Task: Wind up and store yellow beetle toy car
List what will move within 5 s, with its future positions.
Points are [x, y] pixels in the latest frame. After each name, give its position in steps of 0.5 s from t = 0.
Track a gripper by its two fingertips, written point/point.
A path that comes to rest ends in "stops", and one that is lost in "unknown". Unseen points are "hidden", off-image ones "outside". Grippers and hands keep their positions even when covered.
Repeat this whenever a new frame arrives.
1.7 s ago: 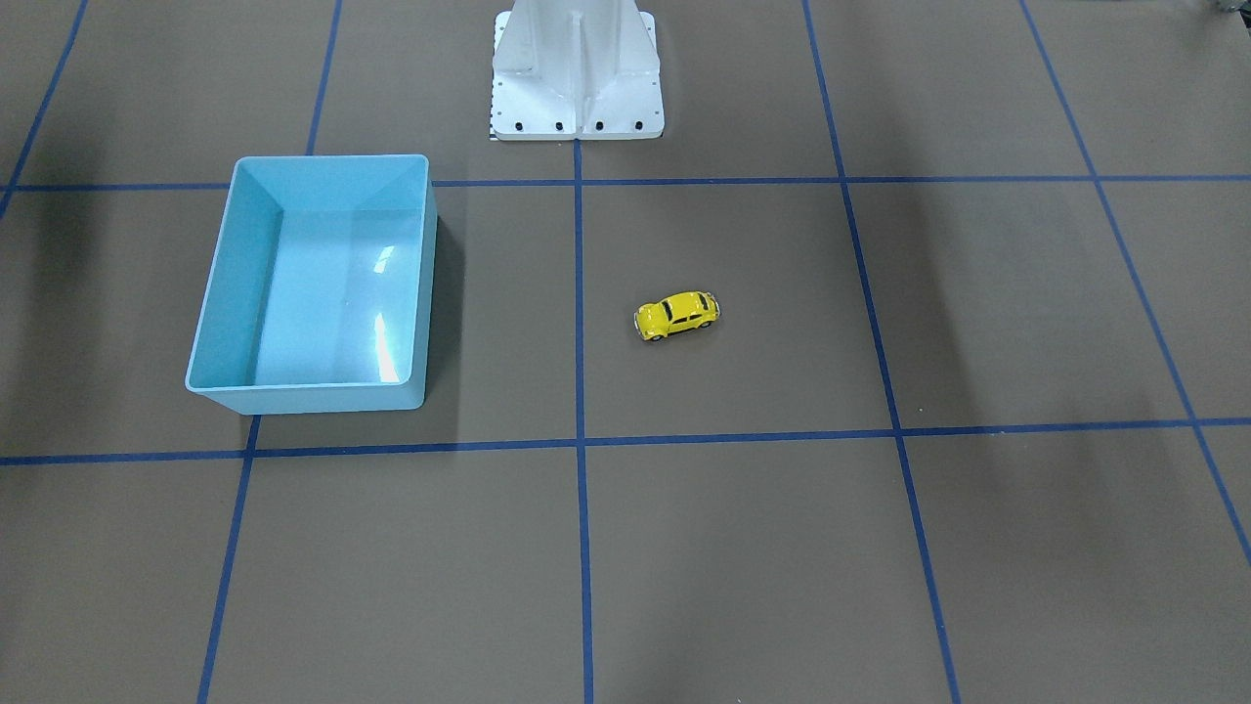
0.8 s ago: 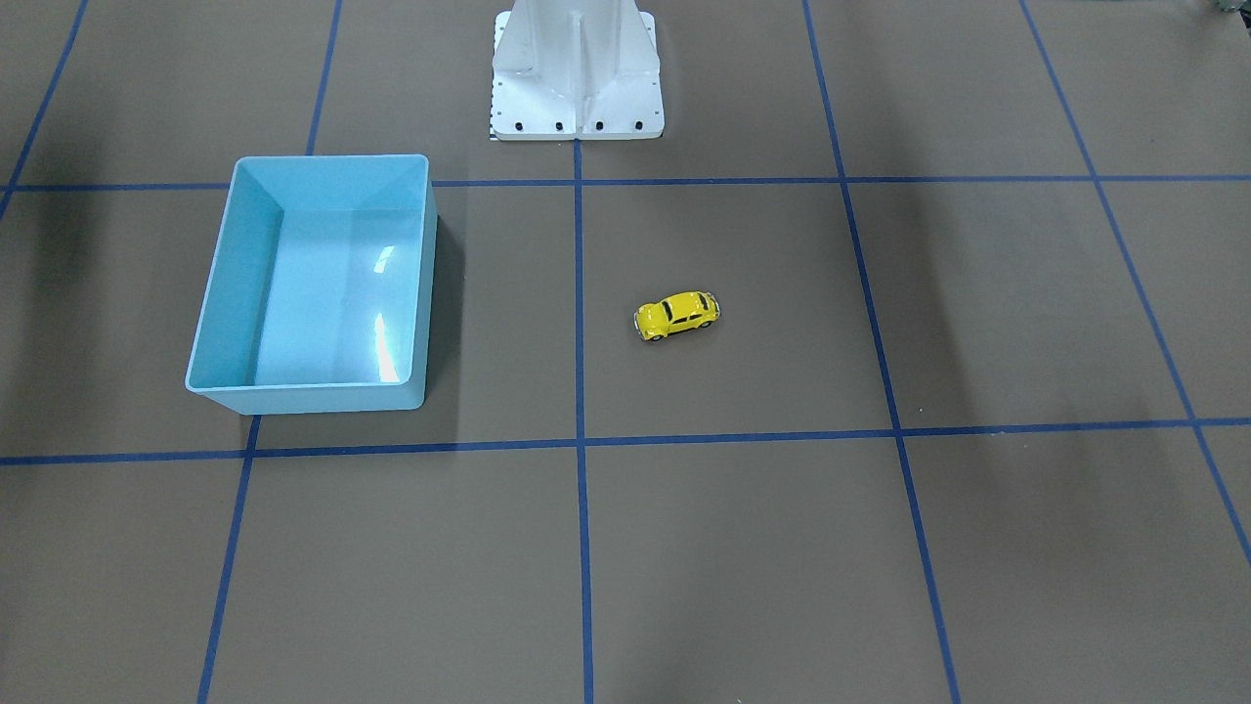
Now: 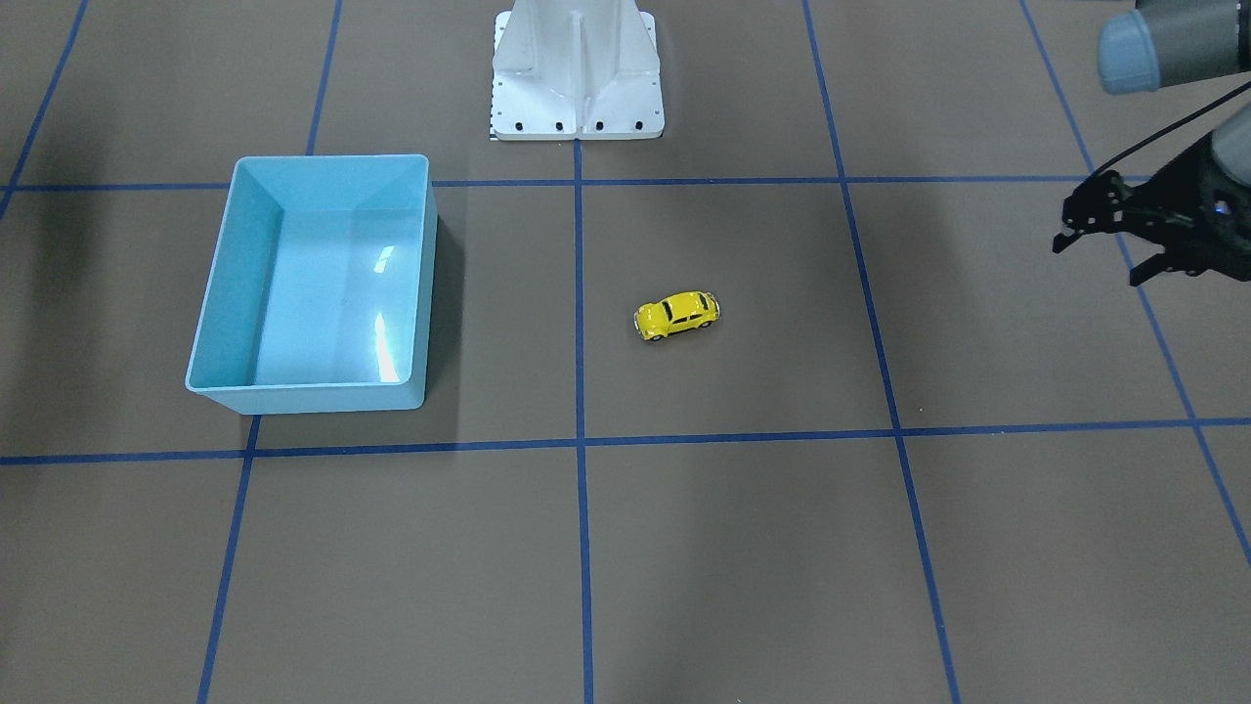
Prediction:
yellow beetle toy car: [676, 315] [676, 315] [676, 315] [676, 315] [676, 315] [676, 315] [676, 315] [676, 315] [676, 315] [672, 309] [703, 306]
robot's left gripper: [1127, 281]/[1056, 250] [882, 293]/[827, 242] [771, 293]/[734, 236] [761, 303]/[738, 247] [735, 318]/[710, 264] [688, 338]/[662, 288] [668, 344]/[645, 295] [666, 353]/[645, 305] [661, 348]/[642, 302] [652, 336]/[640, 305] [657, 315]/[647, 284]

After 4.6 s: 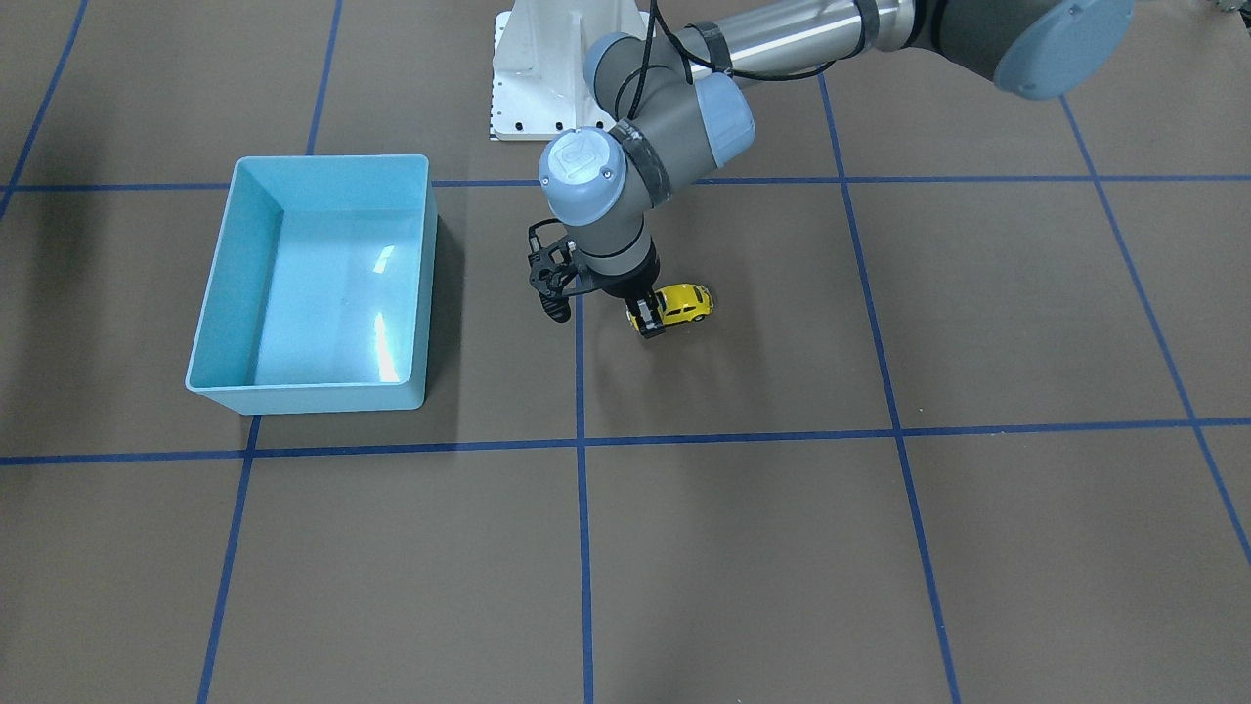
yellow beetle toy car: [670, 307] [717, 305] [763, 303] [809, 301] [816, 306] [819, 311] [822, 316] [827, 318] [832, 318] [846, 316] [860, 314]
robot's left gripper: [649, 331]/[638, 300] [671, 311]/[661, 280] [749, 311]/[744, 279] [787, 318]/[783, 286] [803, 323]/[799, 292] [803, 332]/[800, 302] [799, 334]/[796, 303] [801, 334]/[798, 304] [809, 335]/[805, 304] [823, 334]/[818, 303] [837, 332]/[832, 301]

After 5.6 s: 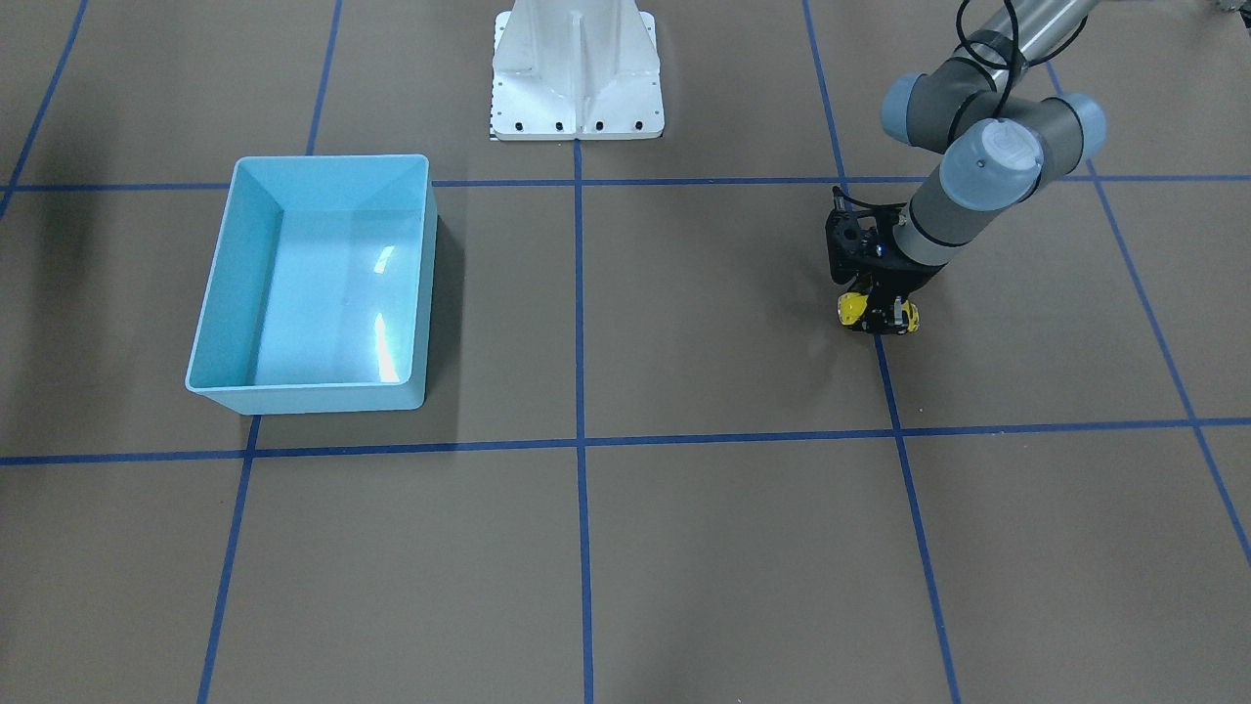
yellow beetle toy car: [878, 313] [892, 312] [907, 309] [925, 306] [944, 304] [962, 301] [984, 301] [1006, 302] [1027, 306] [1018, 314] [941, 330]
robot's left gripper: [852, 330]/[848, 299] [864, 328]/[860, 297] [883, 326]/[878, 295] [905, 321]/[900, 291] [921, 320]/[917, 289] [940, 317]/[936, 286] [953, 314]/[950, 284] [981, 318]/[978, 287] [1003, 322]/[999, 292] [1007, 333]/[999, 300] [901, 350]/[894, 315]

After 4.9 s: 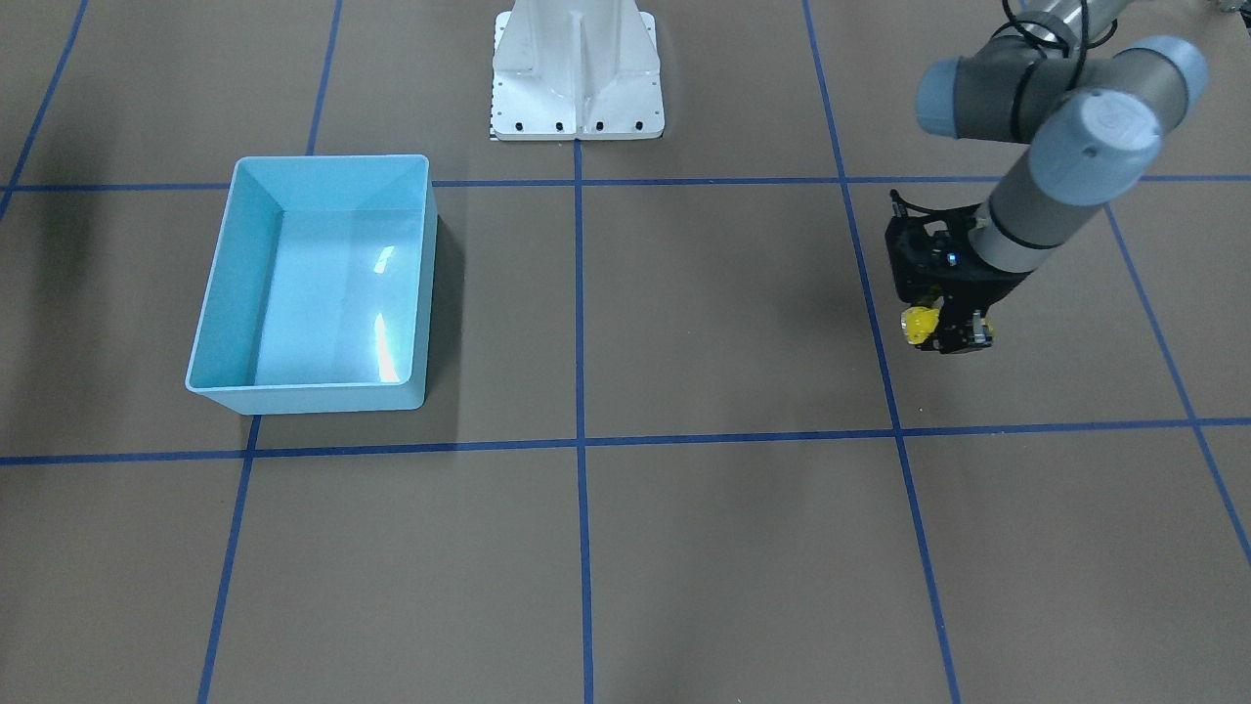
yellow beetle toy car: [944, 329] [921, 339] [897, 349] [874, 359] [871, 357] [871, 354] [877, 356] [884, 355] [892, 354] [901, 353] [911, 351]
robot's left gripper: [924, 349]/[915, 314] [845, 372]/[842, 338] [841, 383]/[839, 350] [849, 378]/[844, 345] [849, 373]/[845, 341] [848, 372]/[844, 340] [851, 375]/[847, 342] [857, 372]/[853, 340] [864, 372]/[860, 340] [870, 368]/[867, 337] [881, 366]/[878, 335]

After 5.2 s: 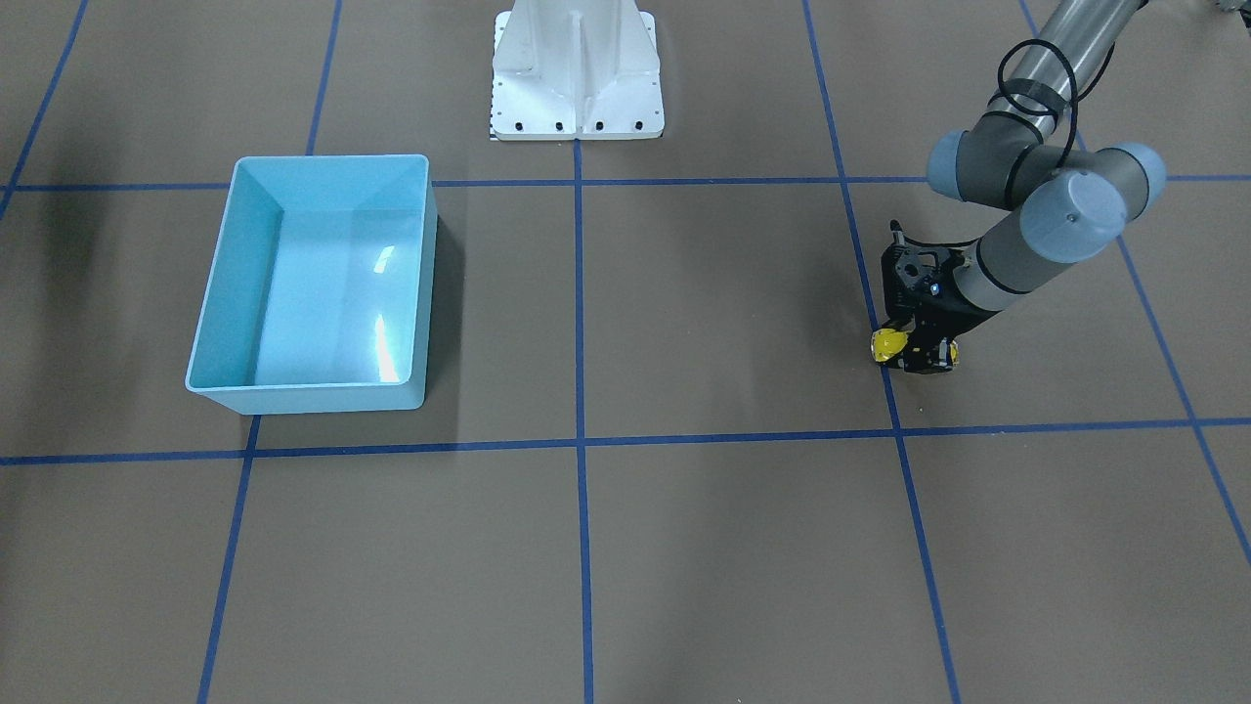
yellow beetle toy car: [915, 350] [922, 349] [930, 348] [941, 348] [946, 349] [860, 339] [682, 315] [596, 304] [533, 296] [487, 289] [487, 289]
robot's left gripper: [886, 366]/[883, 334] [893, 365]/[890, 334] [901, 366]/[898, 334] [913, 366]/[910, 335] [921, 363]/[918, 332] [959, 385]/[948, 326] [1027, 398]/[1002, 337] [1151, 385]/[1086, 334] outside/[1203, 312] outside outside
robot's right gripper: outside outside outside outside outside outside outside outside outside outside [163, 204]/[54, 236]

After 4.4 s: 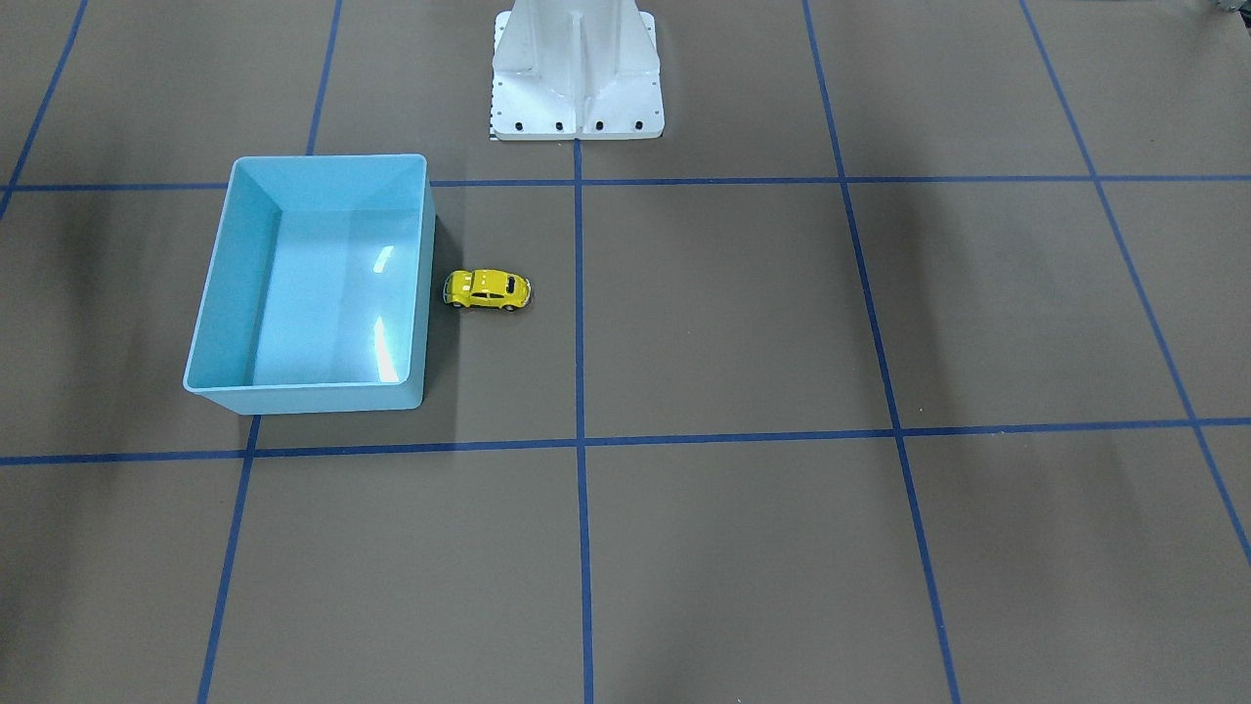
robot's right gripper: outside [98, 225]/outside [347, 169]/[257, 213] [450, 161]/[409, 220] [493, 214]/[480, 273] [500, 223]/[492, 278] [491, 229]/[484, 282] [491, 240]/[484, 294] [492, 251]/[485, 304] [490, 253]/[482, 306] [490, 263]/[485, 297]

